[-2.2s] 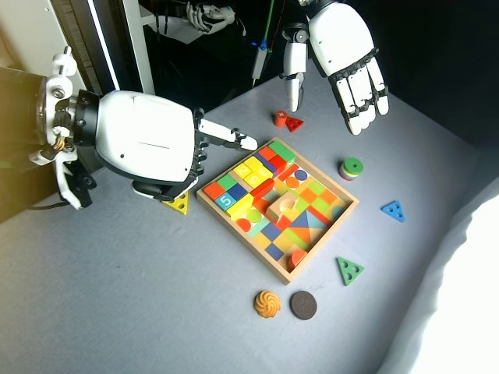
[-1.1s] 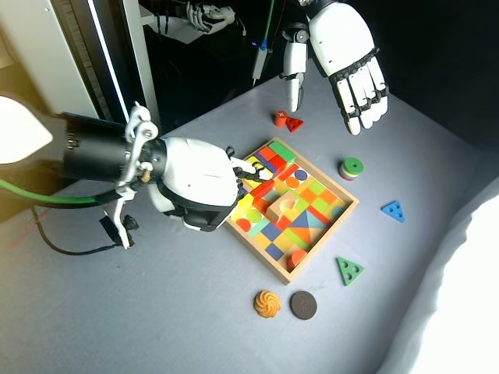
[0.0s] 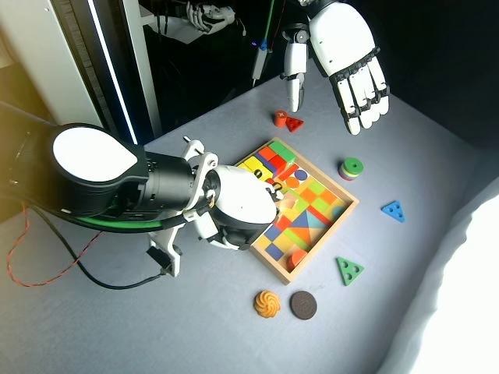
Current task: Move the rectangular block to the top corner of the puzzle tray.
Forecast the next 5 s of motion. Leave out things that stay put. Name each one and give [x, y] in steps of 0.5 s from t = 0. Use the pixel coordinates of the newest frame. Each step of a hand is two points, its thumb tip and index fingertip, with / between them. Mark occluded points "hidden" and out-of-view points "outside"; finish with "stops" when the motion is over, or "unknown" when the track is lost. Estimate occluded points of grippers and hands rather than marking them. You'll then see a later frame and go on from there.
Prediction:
left robot hand: [253, 205]/[281, 197] [257, 204]/[283, 197] [260, 203]/[284, 197] [263, 202]/[284, 197] [267, 200]/[286, 197] [265, 201]/[283, 197] [262, 202]/[281, 198] [260, 204]/[279, 200] [257, 206]/[278, 201] [250, 212]/[274, 204] [246, 216]/[272, 205]

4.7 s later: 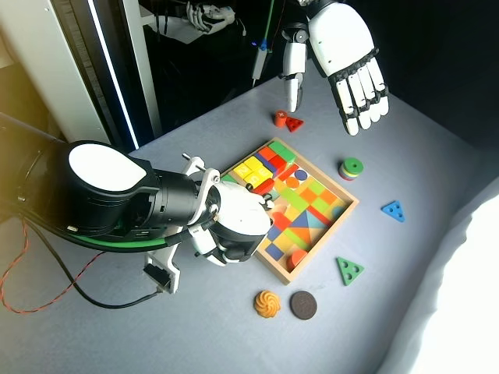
wooden rectangular block with arch cutout: [273, 210] [273, 211] [273, 216] [277, 226] [284, 233] [287, 234] [288, 235] [287, 235] stops
left robot hand: [246, 216]/[272, 205] [246, 216]/[273, 205] [244, 223]/[273, 210] [247, 235]/[276, 220] [255, 246]/[285, 232] [258, 247]/[288, 234] [262, 249]/[291, 238] [267, 254]/[296, 246] [268, 252]/[296, 246] [263, 254]/[293, 246] [260, 258]/[290, 250]

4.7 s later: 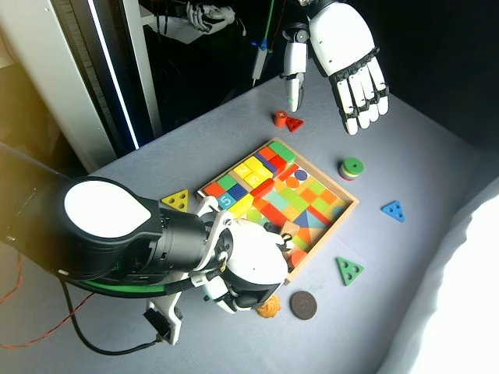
wooden rectangular block with arch cutout: [285, 236] [285, 239] [284, 241] [284, 244] [285, 244] [286, 244] [287, 245] [288, 246] [293, 249] [297, 253] [296, 254]
left robot hand: [261, 254]/[292, 245] [260, 261]/[290, 254] [259, 269]/[287, 262] [257, 276]/[285, 270] [259, 259]/[283, 254] [260, 242]/[281, 239] [259, 242]/[278, 238] [257, 246]/[275, 241] [259, 252]/[277, 246] [264, 256]/[284, 250] [269, 246]/[289, 242]

